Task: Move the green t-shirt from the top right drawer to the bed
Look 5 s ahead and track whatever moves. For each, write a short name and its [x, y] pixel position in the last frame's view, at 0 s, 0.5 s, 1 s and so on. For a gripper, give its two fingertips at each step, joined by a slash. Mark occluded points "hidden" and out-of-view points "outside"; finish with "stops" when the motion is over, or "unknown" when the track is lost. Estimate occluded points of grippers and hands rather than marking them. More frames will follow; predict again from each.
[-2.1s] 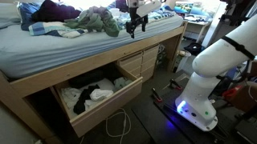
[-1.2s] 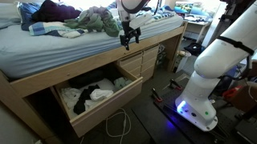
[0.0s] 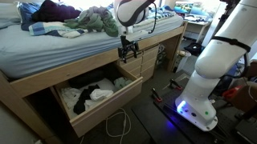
grey-green t-shirt: [122, 83] [122, 83] [122, 83] [122, 83] [122, 83] [122, 83] [122, 83] [122, 84] [122, 83] [121, 81] [119, 73]
gripper: [135, 58]/[125, 63] [134, 72]/[125, 77] [134, 76]/[125, 81] [134, 76]/[125, 81] [126, 78]/[117, 82] [124, 79]/[115, 82] [126, 82]/[117, 86] [124, 84]/[119, 85] [121, 82]/[119, 83] [119, 76]/[117, 77] [117, 62]/[115, 63]

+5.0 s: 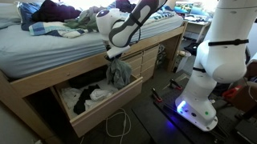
grey-green t-shirt: [119, 73] [115, 65] [113, 61] [109, 58] [103, 36] [100, 17] [100, 19] [102, 12] [106, 6] [115, 3] [120, 3]
gripper: [117, 62]/[115, 63] [113, 49]/[111, 50] [111, 44]/[109, 45] [109, 45]/[106, 46] [99, 15]/[96, 16] outside outside outside outside outside outside

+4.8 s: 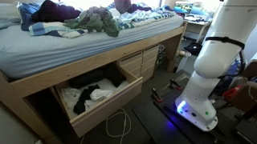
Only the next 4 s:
grey-green t-shirt: [122, 2] [117, 5] [112, 10] [110, 15] [110, 15] stops
gripper: outside outside outside [112, 7]/[110, 6] [114, 7]/[106, 4] outside outside outside outside

